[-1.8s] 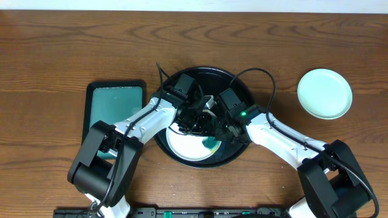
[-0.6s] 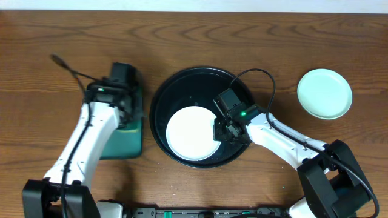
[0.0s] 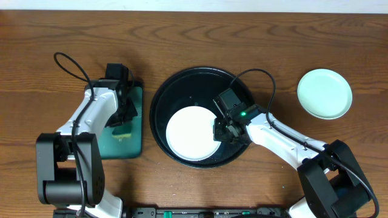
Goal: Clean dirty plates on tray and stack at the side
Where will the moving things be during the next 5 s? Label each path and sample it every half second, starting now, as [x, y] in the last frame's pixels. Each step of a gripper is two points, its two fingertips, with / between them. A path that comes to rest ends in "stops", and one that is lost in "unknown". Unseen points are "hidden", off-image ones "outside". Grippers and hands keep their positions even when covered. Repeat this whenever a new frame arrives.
white plate: [193, 133] [193, 133] [193, 134] [193, 134] [193, 134] [193, 134] [186, 121] [187, 122] [190, 110] [201, 107] [216, 115]
robot's left gripper: [115, 122]/[124, 118] [105, 111]/[125, 102] [106, 115]/[129, 105] stops
robot's right gripper: [221, 134]/[221, 134] [220, 134]/[220, 134] [227, 133]/[227, 133] [216, 124]/[237, 124] [209, 124]/[223, 124] [208, 122]/[216, 123] [210, 127]/[211, 127] [210, 129]/[210, 129] [217, 117]/[217, 117] [213, 109]/[213, 109] [234, 136]/[234, 136]

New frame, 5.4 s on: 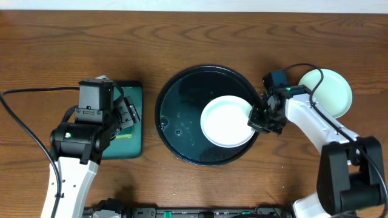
white plate: [228, 121] [235, 104] [266, 83] [295, 77] [268, 77] [241, 75] [232, 75] [224, 76] [221, 76] [218, 76] [214, 82]
robot's right gripper: [253, 127]/[253, 127] [260, 106]/[260, 106] [292, 92]/[292, 92] [332, 95]/[332, 95] [292, 84]/[292, 84] [255, 85]/[255, 85] [244, 79]/[244, 79] [226, 67]/[226, 67] [229, 67]/[229, 67] [228, 65]/[228, 65] [233, 84]/[233, 84]

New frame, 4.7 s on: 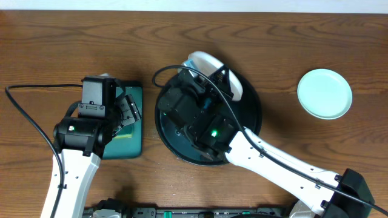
white plate: [215, 76] [213, 87] [265, 87] [317, 87] [331, 93] [325, 95] stops
robot's left gripper: [107, 115]/[131, 106] [107, 115]/[131, 105] [107, 115]/[131, 105] [107, 115]/[131, 105] [107, 115]/[131, 105] [107, 115]/[131, 105] [107, 114]/[131, 104] [92, 102]/[119, 92] [63, 153]/[95, 144] [65, 180]/[96, 170] [65, 181]/[97, 171]
robot's right gripper: [225, 70]/[225, 70] [242, 83]/[242, 83] [305, 84]/[305, 84] [352, 104]/[352, 104] [343, 118]/[343, 118] [341, 108]/[346, 117] [339, 99]/[339, 99] [322, 65]/[328, 66] [307, 63]/[324, 60] [296, 68]/[334, 64] [295, 72]/[332, 68]

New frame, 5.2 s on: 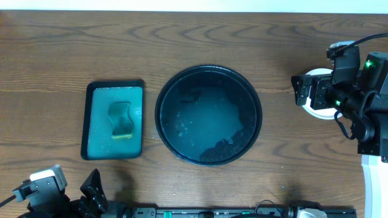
robot's right gripper: [293, 78]/[330, 75] [295, 78]/[332, 74] [299, 78]/[337, 76] [302, 86]/[343, 83] [285, 109]/[327, 99] [277, 115]/[315, 107] [277, 121]/[313, 113] [273, 123]/[304, 120] stops

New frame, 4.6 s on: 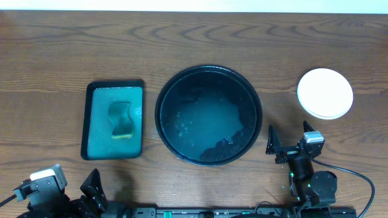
robot's left gripper: [65, 181]/[96, 171] [65, 181]/[96, 171] [64, 179]/[96, 170] [75, 140]/[104, 132] [90, 122]/[115, 117] [97, 120]/[120, 116] [103, 124]/[125, 119] [103, 126]/[127, 122] stops

